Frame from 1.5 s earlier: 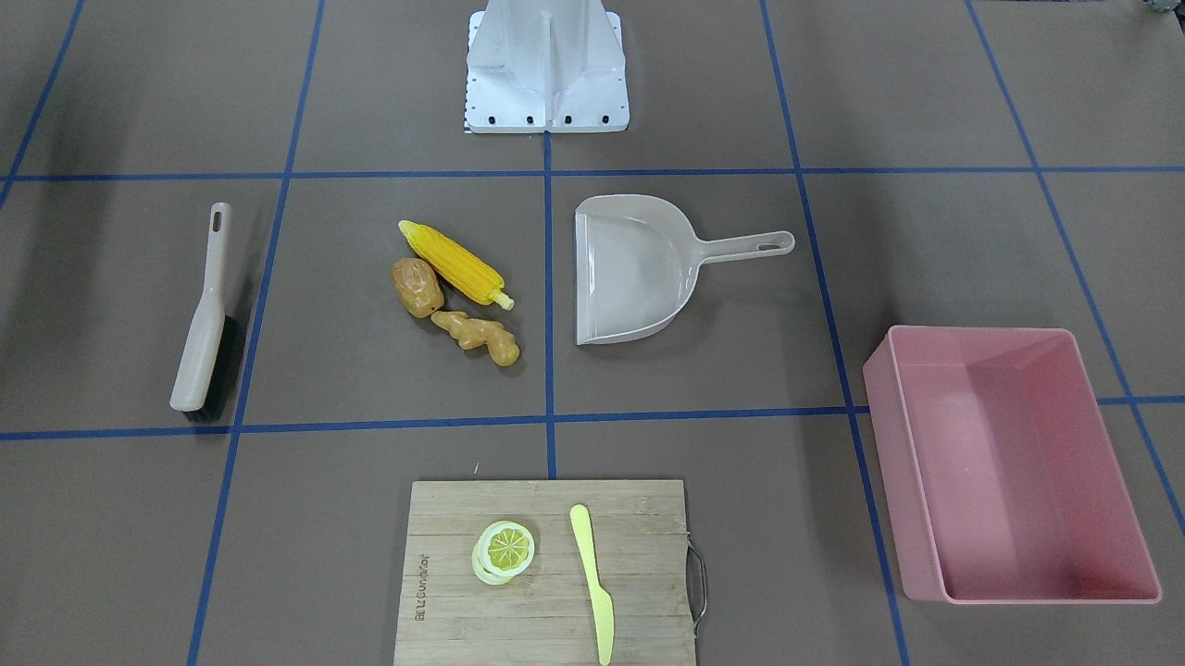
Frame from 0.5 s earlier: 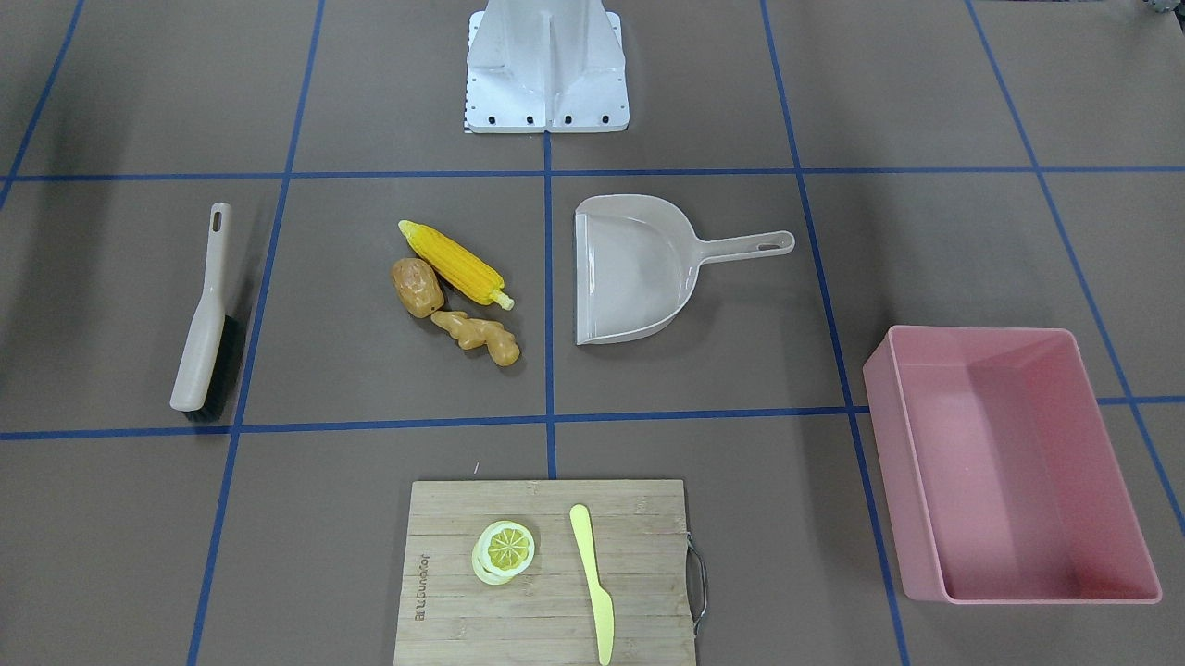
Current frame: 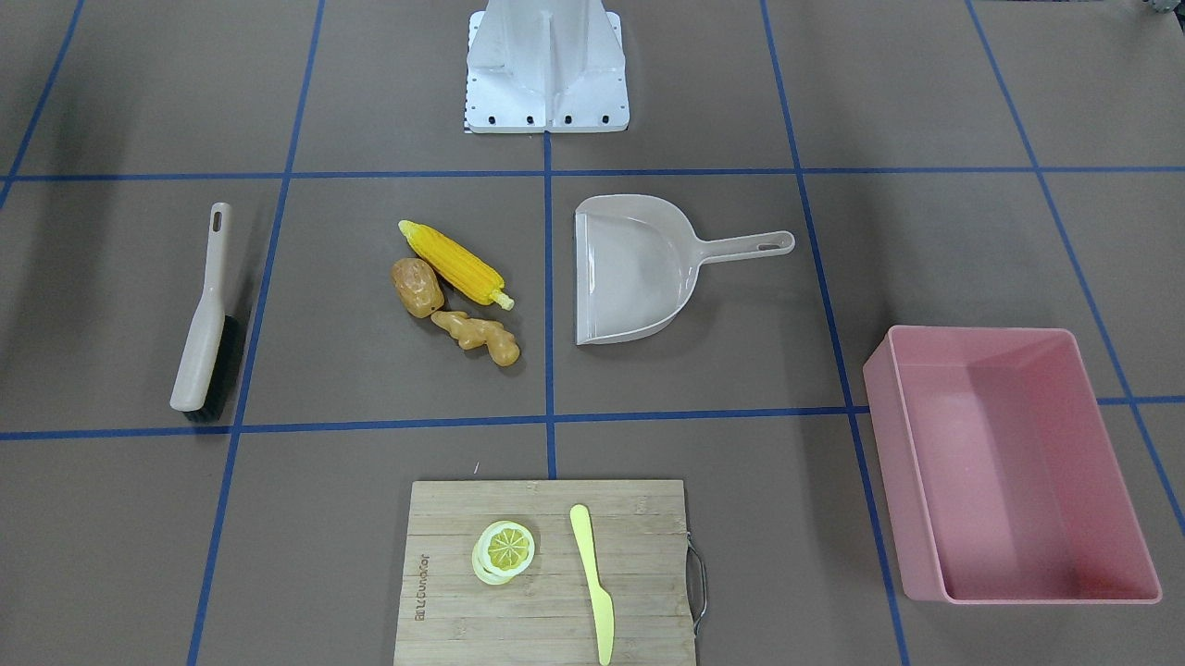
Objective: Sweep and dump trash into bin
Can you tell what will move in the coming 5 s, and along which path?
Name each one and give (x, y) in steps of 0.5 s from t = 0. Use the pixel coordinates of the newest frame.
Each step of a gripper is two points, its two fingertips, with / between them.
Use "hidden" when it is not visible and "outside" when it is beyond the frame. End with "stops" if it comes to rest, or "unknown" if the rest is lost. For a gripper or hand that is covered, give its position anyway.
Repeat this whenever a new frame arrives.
white hand brush with black bristles: (205, 322) (205, 322) (205, 322) (205, 322) (205, 322) (205, 322) (205, 322) (200, 322) (200, 317) (217, 300) (235, 283)
robot's left gripper: outside outside outside outside outside outside outside (1157, 249)/(1064, 222) (1027, 233)/(944, 191) (875, 220)/(819, 168) (799, 221)/(761, 168)
robot's right gripper: outside outside outside (21, 195)/outside (159, 207)/(92, 209) (235, 235)/(169, 236) (251, 255)/(188, 254) (242, 253)/(194, 250) (230, 249)/(211, 248) (227, 231)/(207, 231) (246, 190)/(226, 192)

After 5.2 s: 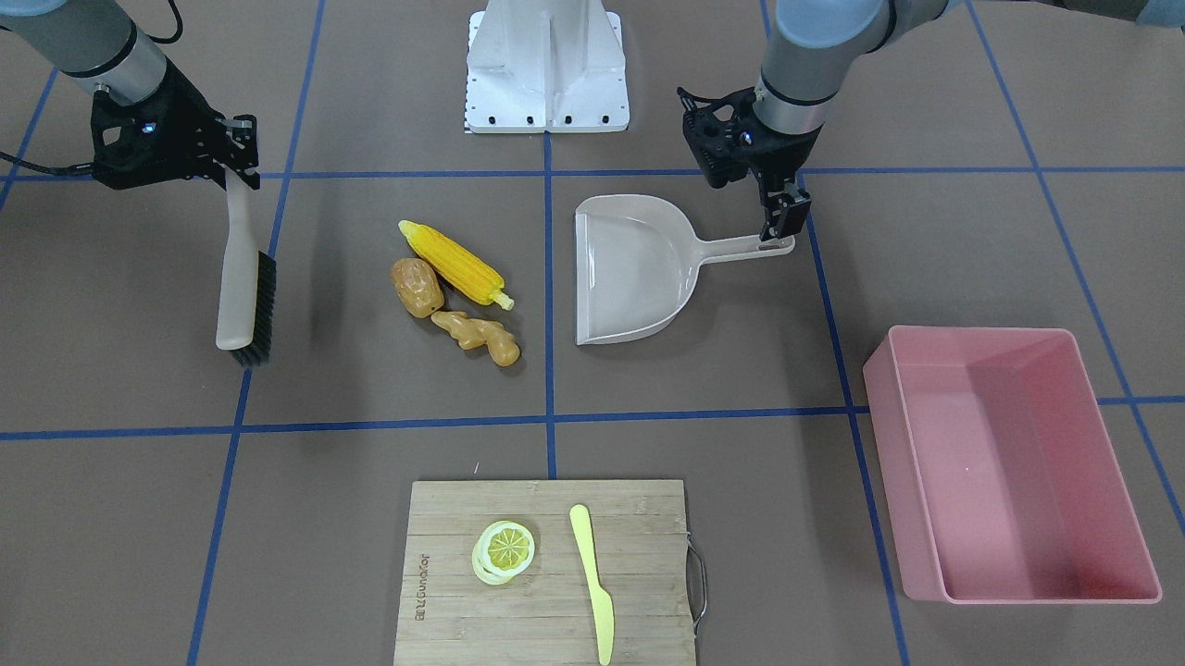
white hand brush with black bristles: (243, 276) (281, 283) (310, 284) (325, 272) (339, 260) (356, 250) (382, 245) (418, 242) (455, 239) (483, 234) (508, 227)
white dustpan: (648, 266) (648, 266) (648, 266) (648, 266) (648, 266) (648, 269) (648, 275) (631, 281) (614, 287) stops
yellow corn cob: (456, 263) (456, 263) (456, 263) (456, 263) (456, 263) (456, 262) (457, 261) (480, 247) (503, 231) (522, 215) (539, 199)
brown potato: (417, 287) (417, 287) (417, 287) (417, 287) (417, 287) (418, 287) (424, 287) (457, 286) (493, 285) (522, 289) (549, 293)
robot's left gripper: (767, 238)/(739, 184) (740, 247)/(722, 193) (750, 252)/(734, 199) (757, 268)/(741, 216) (756, 282)/(741, 230) (751, 280)/(740, 241) (746, 269)/(740, 250) (727, 266)/(722, 247) (707, 280)/(702, 260) stops
robot's right gripper: (257, 184)/(237, 188) (289, 192)/(269, 198) (295, 198)/(276, 204) (325, 184)/(308, 187) (343, 166)/(327, 170) (363, 164)/(347, 168) (385, 161)/(370, 165) (424, 172)/(409, 177) (463, 165)/(447, 169) (507, 154)/(491, 158) (522, 148)/(506, 151)

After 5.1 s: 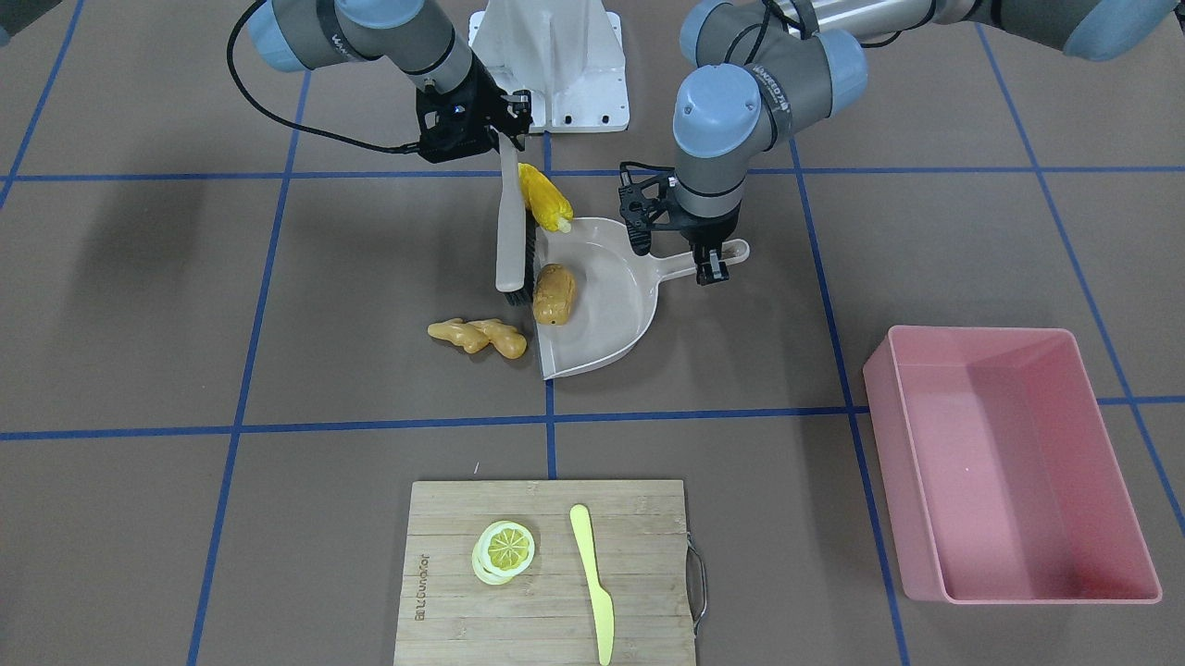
white hand brush with black bristles: (513, 226) (475, 221) (439, 218) (421, 242) (403, 267) (390, 287) (388, 299) (385, 311) (419, 299) (460, 283) (491, 273)
white dustpan: (609, 289) (611, 286) (614, 283) (624, 282) (634, 282) (643, 282) (652, 284) (660, 286) (650, 292) (637, 299) (626, 305)
yellow corn cob: (542, 196) (544, 191) (548, 186) (572, 167) (596, 149) (613, 137) stops
brown potato: (554, 294) (558, 287) (564, 281) (574, 282) (584, 283) (593, 284) (602, 286) (610, 288) (600, 295) (587, 302) (576, 309)
ginger root: (480, 337) (480, 337) (480, 337) (480, 337) (480, 337) (480, 337) (480, 337) (480, 337) (490, 343) (503, 350) (515, 358)
robot's left gripper: (705, 282)/(700, 262) (708, 283)/(704, 263) (714, 281)/(711, 261) (725, 278)/(722, 258) (735, 278)/(731, 258) (746, 283)/(743, 262) (754, 285)/(750, 264) (766, 284)/(762, 263) (758, 285)/(753, 264) (741, 294)/(736, 273) (732, 297)/(728, 276)
robot's right gripper: (522, 149)/(505, 152) (493, 160)/(477, 163) (465, 120)/(448, 122) (461, 98)/(444, 98) (418, 158)/(400, 162) (375, 212)/(357, 218) (356, 246)/(337, 252) (375, 230)/(357, 235) (409, 203)/(392, 207) (460, 185)/(443, 189) (490, 187)/(473, 191)

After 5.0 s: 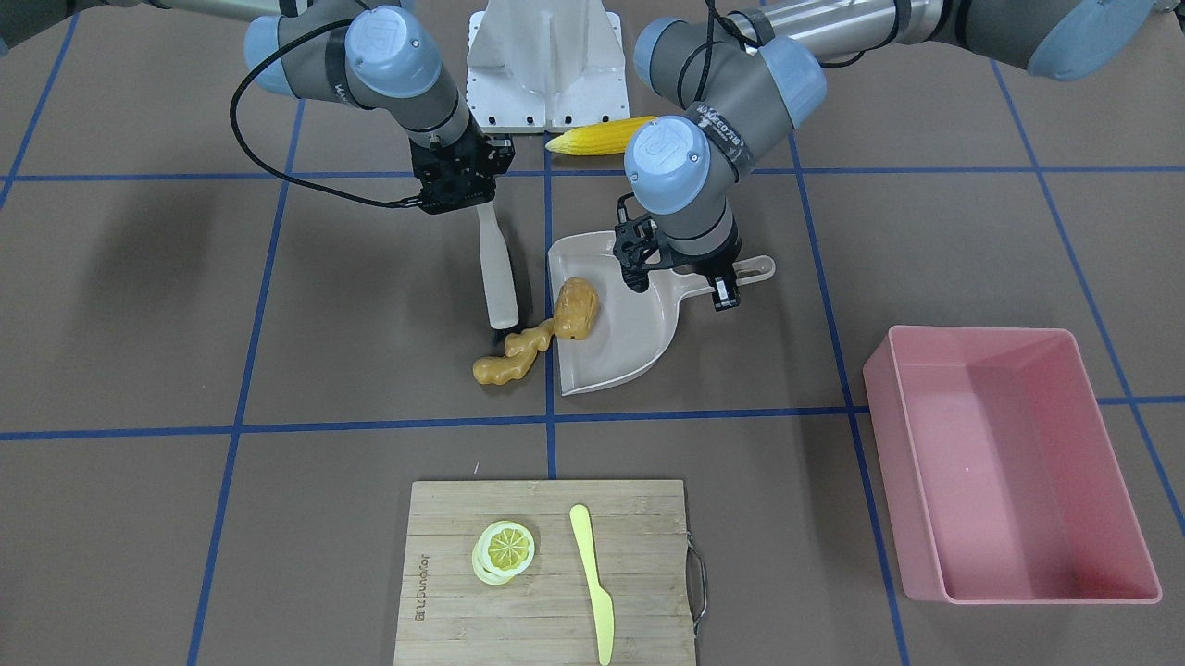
white hand brush with black bristles: (496, 268) (439, 317) (444, 326) (456, 331) (469, 333) (485, 319) (500, 306) (486, 320) (456, 348) (426, 375) (450, 349)
ginger root: (515, 357) (516, 365) (520, 363) (523, 360) (527, 357) (534, 355) (540, 354) stops
robot's right gripper: (491, 185)/(474, 189) (450, 221)/(432, 223) (413, 267)/(393, 270) (431, 265)/(412, 269) (457, 246)/(439, 251) (474, 238)/(456, 243) (495, 222)/(478, 226) (503, 215)/(485, 219) (494, 206)/(476, 209) (425, 275)/(405, 278) (414, 281)/(395, 285)

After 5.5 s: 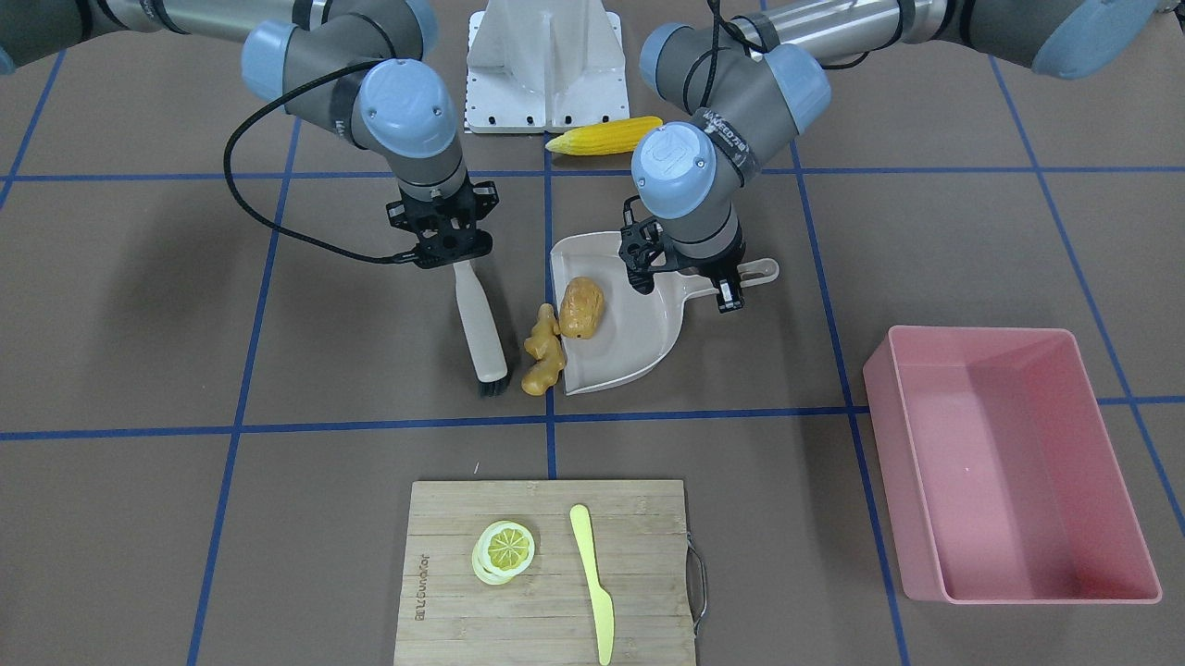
white hand brush with black bristles: (478, 318) (511, 296) (545, 274) (571, 259) (576, 264) (542, 260) (483, 248) (435, 235) (468, 206) (500, 177) (524, 165)
white dustpan: (629, 305) (629, 305) (629, 305) (629, 305) (628, 302) (626, 297) (623, 288) (625, 277) (666, 245) (706, 213) (738, 191)
brown potato: (581, 307) (598, 305) (614, 303) (628, 301) (637, 297) (639, 291) (637, 283) (640, 272) (681, 239) (722, 206) (756, 183)
ginger root: (542, 352) (560, 346) (577, 341) (593, 337) (602, 340) (603, 335) (599, 325) (602, 312) (645, 280) (689, 248) (726, 226)
robot's left gripper: (736, 299)/(732, 278) (736, 299)/(732, 278) (736, 299)/(732, 278) (736, 298)/(732, 278) (732, 299)/(729, 278) (735, 296)/(731, 275) (738, 293)/(734, 272) (729, 281)/(726, 260) (771, 242)/(767, 222) (825, 202)/(820, 183) (850, 180)/(841, 161)
robot's right gripper: (459, 230)/(441, 234) (501, 203)/(483, 207) (537, 180)/(519, 183) (559, 165)/(541, 168) (580, 171)/(562, 173) (517, 182)/(498, 184) (450, 171)/(428, 171) (469, 136)/(449, 133) (496, 106)/(476, 104) (516, 70)/(496, 72) (488, 91)/(470, 101)

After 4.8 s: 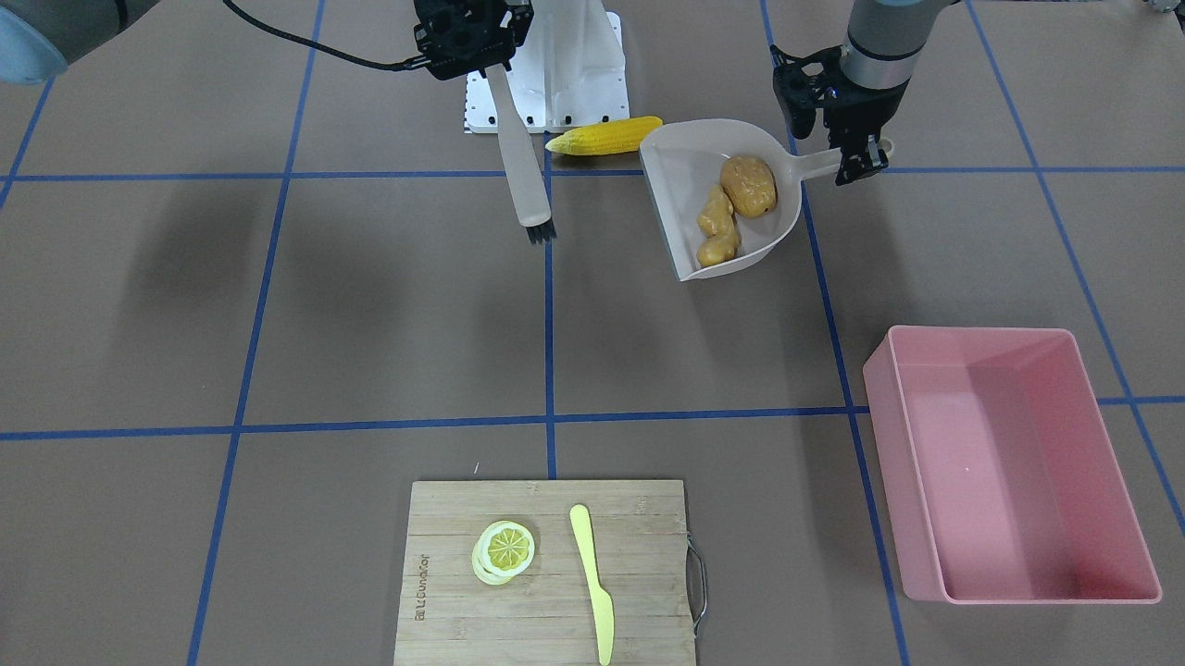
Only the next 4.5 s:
white hand brush with black bristles: (520, 159) (531, 174) (535, 179) (537, 167) (538, 139) (545, 104) (550, 84) (550, 84) (550, 85) (551, 95)
white dustpan: (731, 192) (750, 188) (760, 187) (759, 182) (757, 172) (758, 159) (761, 151) stops
brown potato: (748, 185) (768, 180) (778, 177) (777, 171) (774, 163) (775, 150) (778, 141) stops
ginger root: (717, 228) (741, 224) (753, 221) (754, 215) (751, 206) (753, 193) (756, 184) stops
robot's left gripper: (843, 185)/(835, 166) (863, 171)/(853, 152) (869, 168)/(859, 150) (872, 165)/(862, 147) (860, 157)/(850, 139) (860, 144)/(850, 126) (862, 131)/(853, 113) stops
robot's right gripper: (507, 68)/(488, 74) (457, 129)/(443, 143) (438, 156)/(431, 173) (450, 180)/(451, 197) (453, 167)/(462, 183) (476, 136)/(488, 149) (497, 120)/(511, 132) (501, 131)/(515, 141) (502, 133)/(517, 143) (501, 141)/(515, 151)

